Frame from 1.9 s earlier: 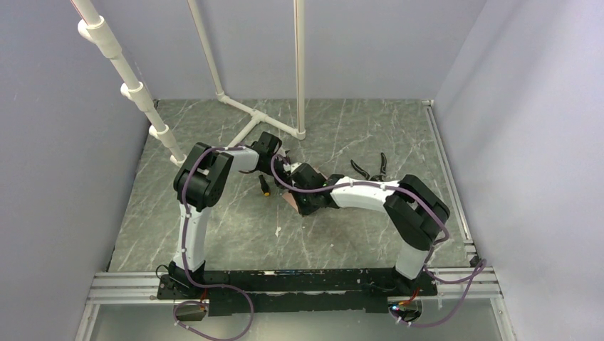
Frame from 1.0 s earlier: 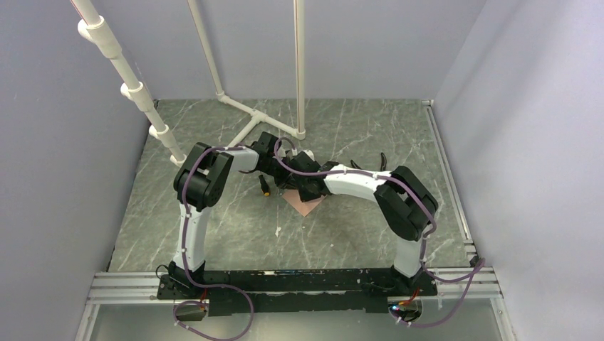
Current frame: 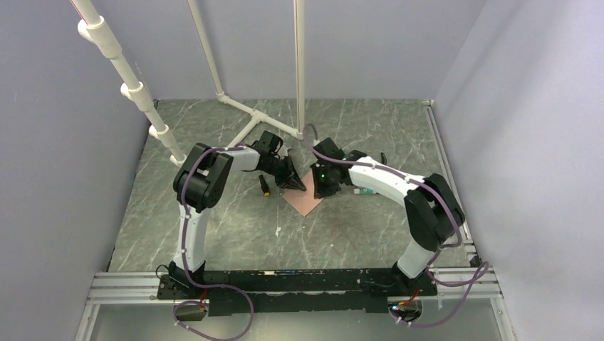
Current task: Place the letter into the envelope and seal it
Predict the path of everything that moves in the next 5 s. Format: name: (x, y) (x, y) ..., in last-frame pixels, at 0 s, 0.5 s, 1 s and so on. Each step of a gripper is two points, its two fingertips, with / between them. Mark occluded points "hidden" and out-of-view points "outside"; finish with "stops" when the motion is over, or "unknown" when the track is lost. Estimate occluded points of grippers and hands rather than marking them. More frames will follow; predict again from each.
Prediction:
green and white glue stick: (365, 191) (365, 191) (365, 191) (365, 191) (365, 191) (365, 191) (365, 191) (366, 193) (362, 183) (338, 155) (314, 128)
robot's left gripper: (304, 189)/(304, 189) (292, 188)/(292, 188) (289, 199)/(289, 199) (289, 200)/(289, 200) (289, 200)/(290, 199) (290, 193)/(296, 192) (288, 192)/(297, 190) (285, 189)/(298, 188) (277, 184)/(298, 183) (295, 150)/(309, 154) (310, 133)/(317, 137)
robot's right gripper: (315, 197)/(318, 196) (326, 181)/(327, 181) (311, 181)/(313, 182) (305, 183)/(306, 183) (309, 170)/(312, 170) (361, 183)/(371, 190) (370, 185)/(377, 193) (368, 188)/(374, 194) (366, 179)/(369, 182) (319, 140)/(322, 141) (313, 120)/(315, 119)

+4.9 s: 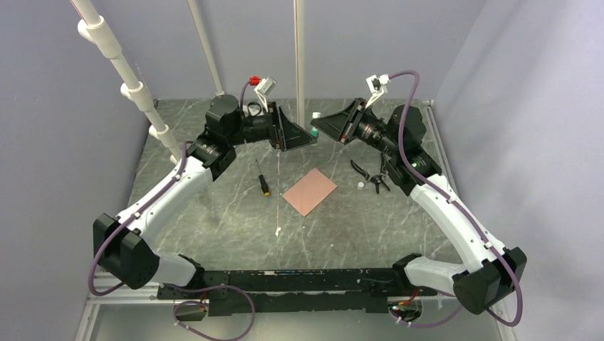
green and white glue stick: (314, 128) (316, 129) (314, 134) (312, 140) (311, 145) (312, 148) (312, 149) (312, 148) (310, 151) (306, 147) (304, 141)
robot's left gripper: (309, 134)/(316, 139) (321, 138)/(322, 139) (318, 143)/(319, 144) (311, 150)/(313, 152) (313, 153)/(314, 156) (314, 153)/(315, 156) (314, 144)/(318, 150) (316, 148)/(318, 152) (315, 155)/(315, 157) (309, 150)/(310, 152) (306, 141)/(308, 142)
robot's right gripper: (313, 120)/(316, 119) (313, 122)/(315, 121) (312, 124)/(324, 124) (312, 125)/(325, 127) (308, 133)/(316, 133) (312, 134)/(315, 134) (312, 137)/(315, 137) (312, 135)/(315, 135) (312, 139)/(321, 137) (306, 136)/(315, 136) (305, 123)/(313, 125)

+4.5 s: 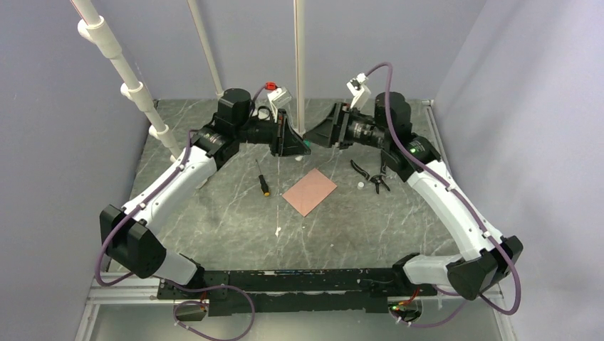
green and white glue stick: (306, 147) (303, 140) (303, 138) (307, 149) (305, 138) (301, 136) (301, 136) (301, 137) (300, 138) (299, 139) (300, 148)
robot's left gripper: (309, 148)/(310, 150) (306, 141)/(308, 142) (307, 140)/(309, 141) (311, 157)/(311, 160) (307, 139)/(309, 141) (304, 137)/(306, 139) (304, 136)/(306, 138) (305, 138)/(307, 140) (304, 139)/(305, 141) (303, 139)/(305, 141) (306, 148)/(306, 151)
robot's right gripper: (304, 136)/(313, 136) (304, 123)/(313, 125) (304, 126)/(306, 126) (309, 145)/(309, 143) (308, 110)/(323, 108) (303, 119)/(311, 122) (299, 122)/(310, 126) (302, 121)/(307, 123) (298, 122)/(305, 124) (299, 123)/(303, 124) (300, 131)/(301, 130)

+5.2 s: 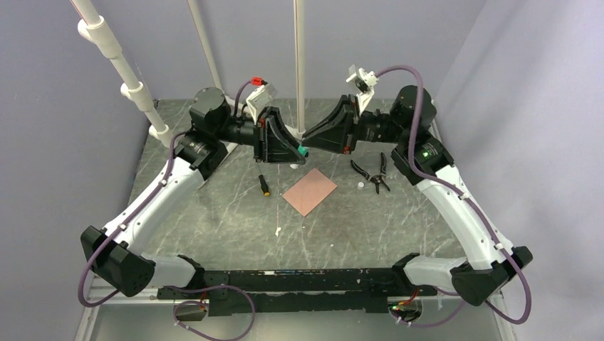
green and white glue stick: (301, 154) (299, 135) (299, 134) (298, 138) (294, 123) (290, 108) (289, 103) (292, 109) (294, 133) (295, 145) (293, 148)
robot's left gripper: (306, 155)/(305, 158) (306, 134)/(307, 137) (304, 130)/(306, 132) (307, 150)/(306, 154) (299, 110)/(301, 112) (294, 102)/(296, 103) (293, 103)/(295, 103) (283, 105)/(297, 105) (287, 127)/(296, 123) (292, 140)/(296, 138) (292, 144)/(294, 143)
robot's right gripper: (301, 140)/(302, 138) (294, 117)/(305, 109) (294, 111)/(295, 111) (295, 137)/(295, 132) (305, 128)/(322, 119) (282, 127)/(300, 118) (283, 117)/(289, 114) (291, 120)/(294, 118) (294, 140)/(296, 136) (295, 152)/(297, 148) (292, 162)/(302, 144)

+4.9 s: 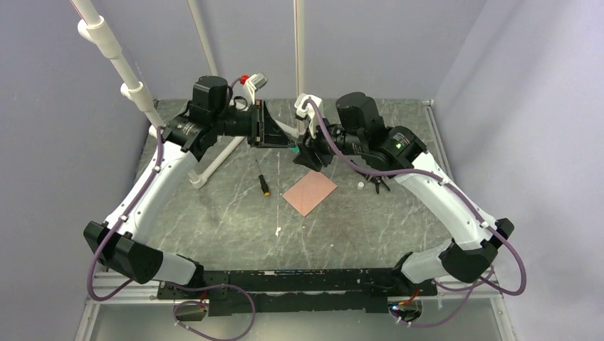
green and white glue stick: (295, 149) (271, 143) (270, 143) (273, 144) (274, 144) (279, 141) (297, 129) (300, 125) (301, 123) (302, 118) (301, 110)
small translucent cap: (361, 186) (361, 186) (361, 186) (361, 186) (359, 184) (350, 171) (328, 129) (322, 131) (318, 127) (318, 120) (316, 112)
robot's left gripper: (292, 144)/(294, 144) (273, 141)/(277, 140) (273, 142)/(276, 141) (275, 143)/(278, 143) (276, 144)/(279, 143) (281, 141)/(284, 140) (299, 126)/(301, 123) (302, 124)/(303, 122) (303, 121)/(304, 119) (306, 116)/(307, 113) (306, 107)/(306, 105)
robot's right gripper: (294, 159)/(300, 147) (317, 142)/(336, 134) (348, 177)/(365, 180) (355, 185)/(369, 188) (359, 184)/(364, 185) (347, 167)/(352, 169) (326, 124)/(329, 124) (321, 125)/(323, 125) (317, 123)/(320, 122) (316, 118)/(318, 118) (314, 108)/(315, 108)

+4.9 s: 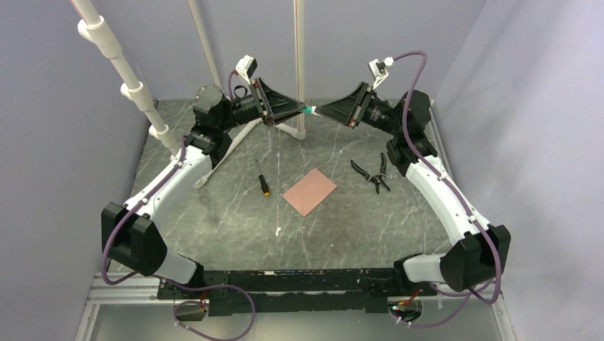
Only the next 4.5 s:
green and white glue stick: (301, 110) (301, 105) (301, 103) (318, 127) (322, 161) (337, 181) (351, 191) (360, 185) (364, 182) (365, 182)
small translucent cap: (316, 112) (316, 107) (316, 106) (329, 131) (331, 166) (345, 186) (356, 198) (366, 192) (371, 189) (372, 188)
robot's left gripper: (306, 108)/(306, 106) (308, 104)/(308, 102) (309, 103)/(309, 102) (323, 135)/(325, 135) (319, 162)/(322, 160) (339, 184)/(342, 182) (345, 193)/(354, 185) (340, 190)/(354, 181) (281, 167)/(307, 166) (205, 171)/(237, 173)
robot's right gripper: (314, 109)/(315, 109) (312, 104)/(312, 105) (311, 100)/(311, 102) (315, 109)/(318, 118) (347, 151)/(360, 162) (361, 160)/(376, 171) (364, 164)/(380, 174) (370, 165)/(387, 175) (385, 162)/(412, 179) (392, 162)/(421, 178)

